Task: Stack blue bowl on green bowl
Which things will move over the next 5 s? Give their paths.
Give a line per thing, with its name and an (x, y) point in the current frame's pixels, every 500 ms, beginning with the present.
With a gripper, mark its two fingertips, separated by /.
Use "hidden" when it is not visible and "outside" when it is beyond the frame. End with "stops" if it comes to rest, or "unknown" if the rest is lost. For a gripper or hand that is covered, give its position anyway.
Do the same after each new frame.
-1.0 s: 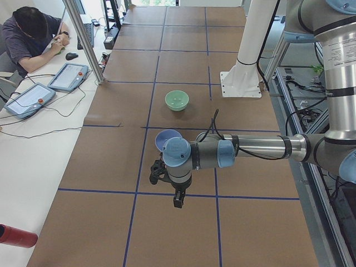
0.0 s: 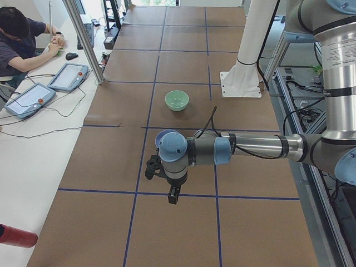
blue bowl: (169, 142) (169, 142) (169, 142) (169, 142) (169, 142) (170, 141) (170, 141) (174, 118) (174, 104) (174, 92) (175, 94)
gripper: (172, 204)/(175, 198) (172, 189)/(174, 183) (171, 174)/(172, 169) (172, 165)/(173, 159) (173, 161)/(173, 156) (172, 158)/(173, 154) (172, 155)/(172, 152) (176, 131)/(176, 129) (178, 115)/(177, 113) (179, 101)/(178, 99) (180, 102)/(179, 101)

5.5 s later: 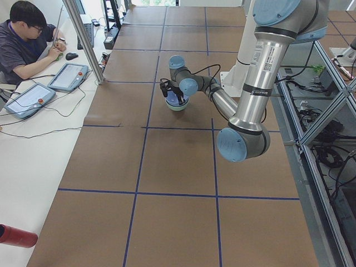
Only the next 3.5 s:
gripper: (182, 105)/(180, 103) (182, 106)/(180, 103) (183, 107)/(180, 103) (175, 130)/(174, 125) (165, 157)/(167, 152) (161, 179)/(164, 174) (166, 192)/(169, 186) (171, 204)/(174, 199)

